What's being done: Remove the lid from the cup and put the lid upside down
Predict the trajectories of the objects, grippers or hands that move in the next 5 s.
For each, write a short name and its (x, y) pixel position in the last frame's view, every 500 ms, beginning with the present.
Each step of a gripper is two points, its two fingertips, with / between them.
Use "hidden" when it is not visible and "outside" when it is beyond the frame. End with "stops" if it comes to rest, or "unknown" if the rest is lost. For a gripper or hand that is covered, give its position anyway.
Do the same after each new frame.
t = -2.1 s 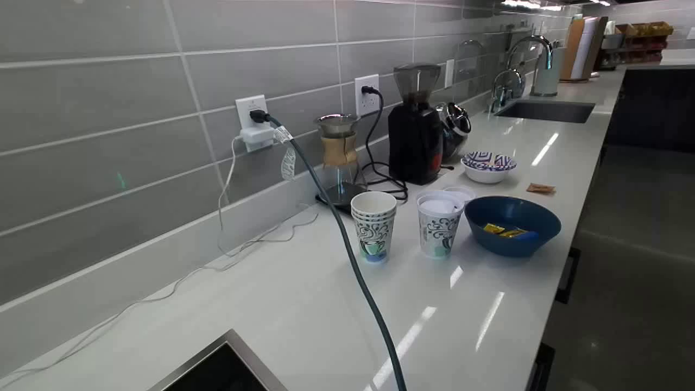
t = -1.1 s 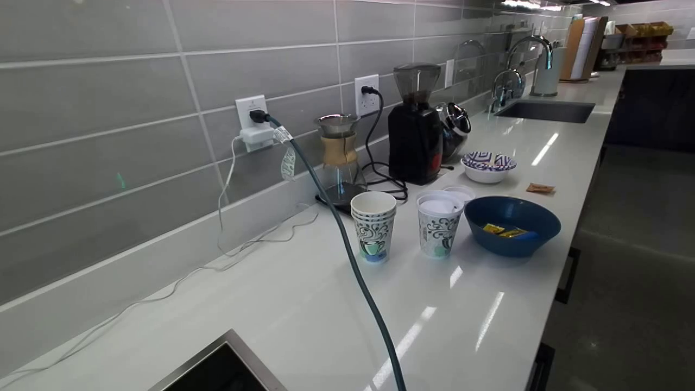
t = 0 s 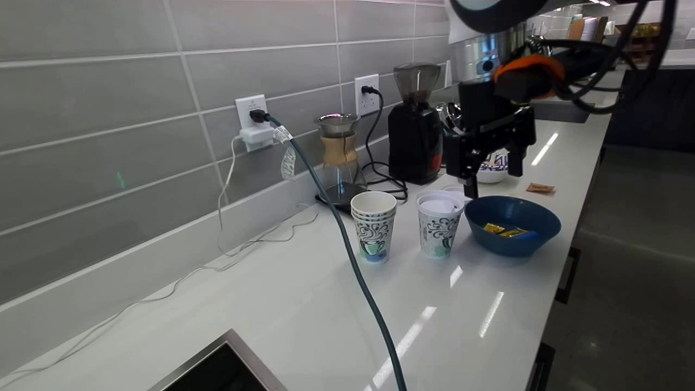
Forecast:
gripper: (517, 174)/(476, 195) (513, 176)/(473, 197) (478, 193)/(445, 215) (448, 200)/(429, 217) (433, 198)/(423, 209) (432, 203)/(426, 209) (431, 206)/(428, 210) (430, 208)/(427, 210) (428, 209)/(424, 213) stops

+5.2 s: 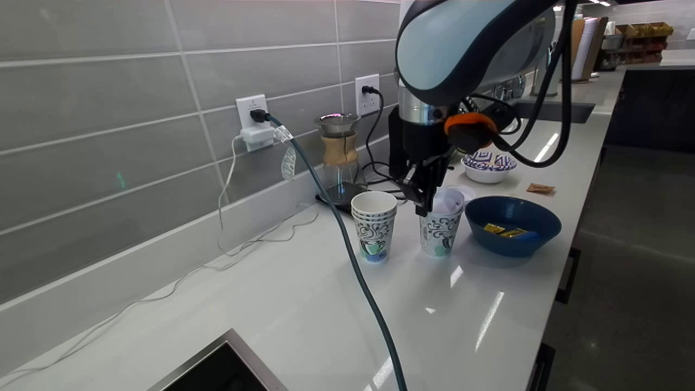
white plastic lid: (441, 203) (440, 204) (438, 203) (434, 199) (428, 207) (426, 226) (437, 232) (441, 232) (437, 227) (428, 220) (426, 224)
dark blue bowl: (511, 226) (511, 226) (511, 226) (511, 226) (511, 226) (511, 226) (511, 226) (511, 226) (520, 225) (529, 226) (530, 227)
gripper: (428, 210)/(423, 214) (428, 212)/(426, 213) (425, 212)/(425, 212) (420, 200)/(419, 200) (415, 206)/(414, 206) (404, 225)/(403, 225) (443, 215)/(442, 215) (454, 216)/(454, 216) (443, 211)/(443, 211) (434, 203)/(434, 203) (423, 203)/(423, 203)

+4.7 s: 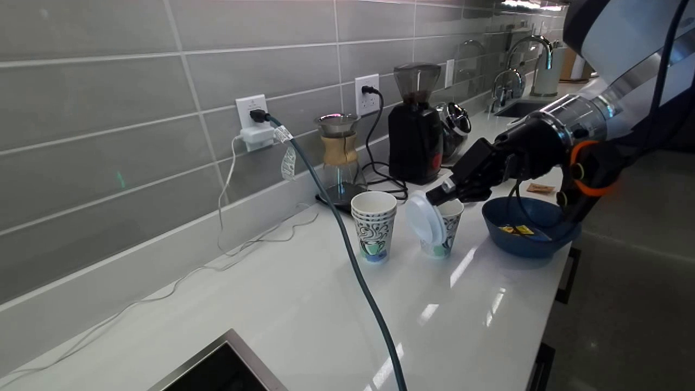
white plastic lid: (426, 218) (427, 226) (473, 247) (509, 243) (522, 240) (513, 254) (506, 260) (505, 263) (503, 266) stops
gripper: (430, 202)/(430, 202) (429, 208)/(429, 208) (484, 233)/(484, 232) (531, 229)/(531, 229) (545, 230)/(546, 230) (532, 246)/(532, 246) (524, 250)/(524, 250) (522, 251)/(522, 251) (521, 250)/(521, 250) (521, 256)/(521, 256) (521, 256)/(521, 256)

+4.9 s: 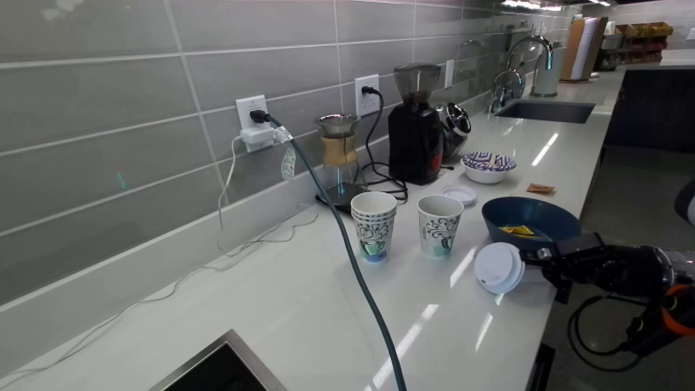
gripper: (521, 256)/(521, 256) (521, 256)/(521, 256) (518, 260)/(523, 253) (521, 266)/(538, 242) (522, 263)/(544, 230) (516, 258)/(528, 222) (508, 259)/(506, 222) (500, 262)/(485, 226) (495, 267)/(467, 235) (495, 288)/(457, 259) (501, 298)/(457, 275)

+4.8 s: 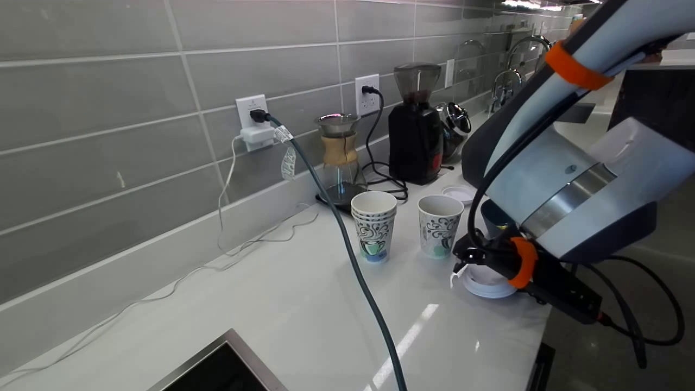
white plastic lid: (490, 278) (505, 284) (520, 290) (540, 296) (529, 283) (497, 261) (481, 263) (472, 268) (472, 269) (474, 269) (481, 272)
gripper: (499, 297)/(457, 271) (505, 299)/(459, 279) (532, 302)/(480, 291) (571, 305)/(513, 308) (553, 284)/(502, 293) (514, 261)/(472, 271) (502, 263)/(462, 273) (501, 264)/(461, 274) (500, 264)/(460, 274) (499, 260)/(459, 269) (513, 262)/(469, 270)

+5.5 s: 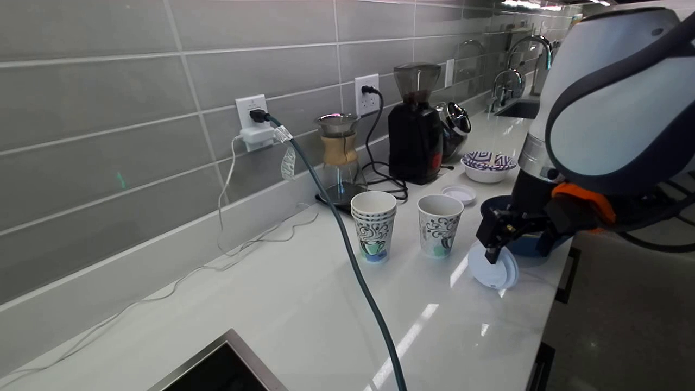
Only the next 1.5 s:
gripper: (539, 253)/(493, 260) (560, 249)/(511, 256) (568, 246)/(519, 252) (536, 249)/(486, 254)

